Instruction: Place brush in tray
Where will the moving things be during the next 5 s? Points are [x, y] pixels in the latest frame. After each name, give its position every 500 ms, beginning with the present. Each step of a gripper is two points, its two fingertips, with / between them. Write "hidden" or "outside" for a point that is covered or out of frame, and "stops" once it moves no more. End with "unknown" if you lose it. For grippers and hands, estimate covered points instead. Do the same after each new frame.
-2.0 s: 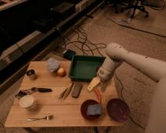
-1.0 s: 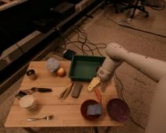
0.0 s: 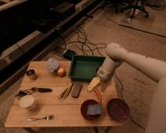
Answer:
robot's right gripper: [89, 92]/[100, 91] [89, 92]/[100, 91] [89, 92]/[100, 91] [84, 85]/[96, 80] [79, 78]/[90, 69] [78, 77]/[88, 66] [76, 72]/[80, 57] [77, 71]/[76, 54] [77, 69]/[75, 52] [69, 66]/[68, 49] [59, 64]/[56, 50]

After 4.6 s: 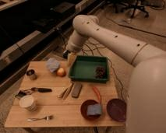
robot's right gripper: [68, 65]/[66, 49] [56, 65]/[54, 50] [45, 72]/[41, 58] [42, 75]/[37, 61] [42, 75]/[37, 61] [45, 82]/[41, 69] [40, 82]/[36, 69] [37, 84]/[33, 72] [32, 89]/[26, 77] [33, 94]/[27, 82] [35, 96]/[29, 84]

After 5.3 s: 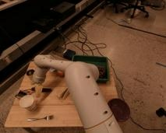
dish brush with black handle: [34, 91] [34, 91] [34, 92] [34, 93] [35, 94] [35, 90] [36, 85] [37, 70] [45, 64] [53, 68] [63, 71]
robot's right gripper: [35, 96]/[30, 85] [36, 97]/[31, 86] [34, 96]/[32, 90] [34, 93]/[33, 93] [34, 93]/[34, 92] [34, 93]/[34, 92] [36, 83]/[35, 82] [36, 66]/[36, 66] [45, 61]/[45, 61] [54, 66]/[54, 66] [63, 69]/[63, 69]

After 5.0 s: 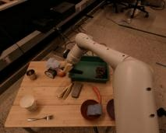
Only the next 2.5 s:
dish brush with black handle: [63, 71] [68, 70] [73, 70] [76, 70] [80, 71] [82, 72]
robot's right gripper: [63, 69]/[63, 69] [69, 69]/[69, 68] [73, 68]/[73, 67] [76, 68]/[76, 67] [79, 69]/[79, 68] [82, 71]/[82, 70]

